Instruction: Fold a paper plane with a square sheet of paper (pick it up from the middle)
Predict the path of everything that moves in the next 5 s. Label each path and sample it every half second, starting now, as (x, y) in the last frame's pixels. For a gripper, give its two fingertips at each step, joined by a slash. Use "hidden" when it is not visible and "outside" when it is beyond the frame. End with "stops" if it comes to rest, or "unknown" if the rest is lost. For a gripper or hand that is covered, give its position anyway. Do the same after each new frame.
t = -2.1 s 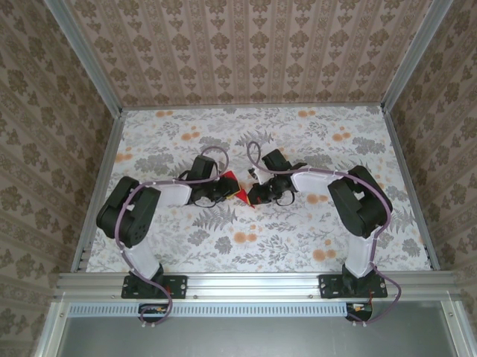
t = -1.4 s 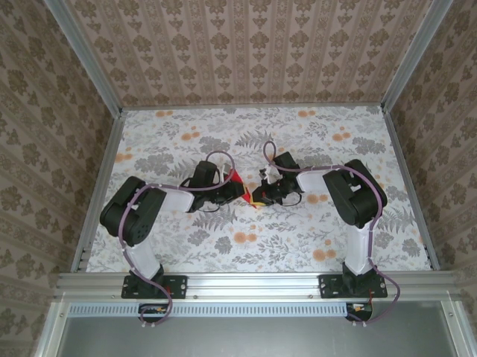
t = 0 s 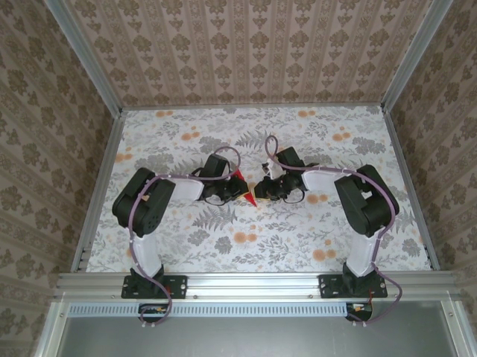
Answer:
robot's left gripper: (245, 193)/(247, 191) (245, 192)/(247, 191) (245, 192)/(247, 191) (245, 192)/(247, 191) (245, 192)/(247, 191) (245, 192)/(247, 191) (243, 191)/(246, 189) (232, 182)/(235, 180) (221, 177)/(224, 175) (205, 171)/(209, 169) (234, 176)/(236, 175)
robot's right gripper: (253, 197)/(256, 198) (248, 206)/(249, 206) (255, 201)/(256, 201) (252, 201)/(253, 201) stops

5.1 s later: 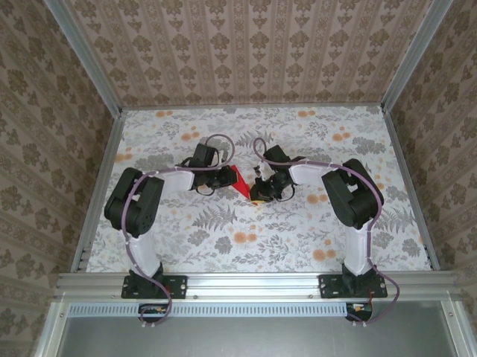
red folded paper plane: (236, 181) (236, 181) (236, 181) (236, 181) (237, 181) (237, 182) (238, 182) (237, 184) (234, 186) (239, 186) (248, 187)
robot's left gripper: (234, 180)/(236, 179) (233, 182)/(236, 181) (234, 181)/(236, 181) (225, 176)/(227, 175) (211, 169)/(213, 167) (210, 170)/(220, 166) (230, 179)/(249, 174) (227, 184)/(243, 181) (225, 186)/(233, 184) (227, 184)/(227, 184) (249, 180)/(249, 180)
robot's right gripper: (250, 201)/(252, 201) (248, 196)/(250, 196) (242, 194)/(244, 194) (243, 197)/(245, 197) (243, 197)/(245, 197) (246, 182)/(255, 184) (270, 187)/(284, 190) (273, 184)/(287, 189) (273, 184)/(287, 189) (272, 182)/(285, 186) (262, 181)/(270, 183)

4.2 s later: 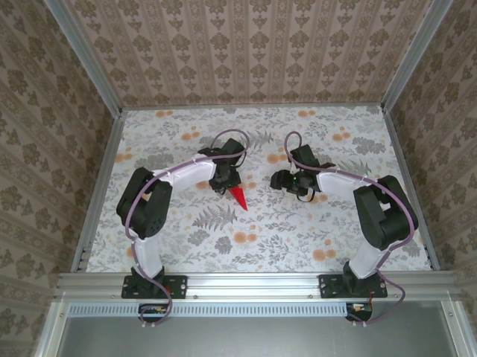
red folded paper plane: (233, 186) (242, 187) (252, 188) (257, 188) (256, 189) (255, 189) (254, 189) (254, 189) (254, 189) (255, 190) (259, 189)
robot's left gripper: (225, 186)/(230, 185) (235, 179)/(235, 179) (252, 184)/(252, 184) (250, 187)/(250, 187) (246, 189)/(246, 189) stops
robot's right gripper: (273, 184)/(287, 189) (270, 177)/(281, 180) (259, 185)/(267, 186) (257, 184)/(265, 185) (256, 187)/(265, 188) (254, 187)/(266, 189) (253, 188)/(264, 190) (252, 194)/(261, 197) (250, 200)/(260, 202) (251, 199)/(261, 200) (257, 196)/(258, 196)

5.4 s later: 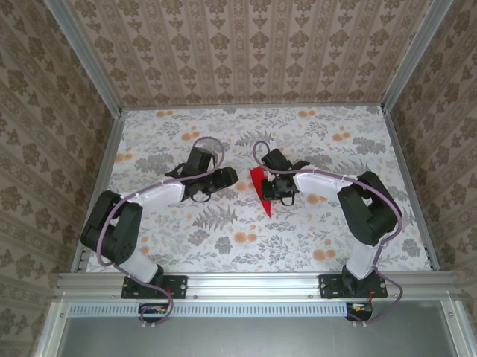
red folded paper plane: (262, 189) (261, 190) (260, 192) (259, 192) (257, 191) (259, 192) (258, 187) (257, 175) (258, 167) (258, 165) (260, 163)
robot's left gripper: (221, 185)/(235, 178) (196, 188)/(218, 179) (194, 189)/(216, 180) (193, 191)/(216, 182) (197, 192)/(219, 182) (201, 193)/(223, 184) (202, 194)/(223, 185) (199, 194)/(221, 184) (198, 196)/(220, 187) (196, 197)/(219, 188) (171, 171)/(195, 161)
robot's right gripper: (265, 196)/(266, 196) (260, 195)/(265, 194) (256, 199)/(262, 198) (255, 199)/(264, 198) (257, 195)/(264, 194) (259, 195)/(264, 194) (263, 199)/(264, 199) (257, 174)/(257, 174) (259, 173)/(262, 173) (257, 172)/(264, 171) (259, 140)/(279, 141)

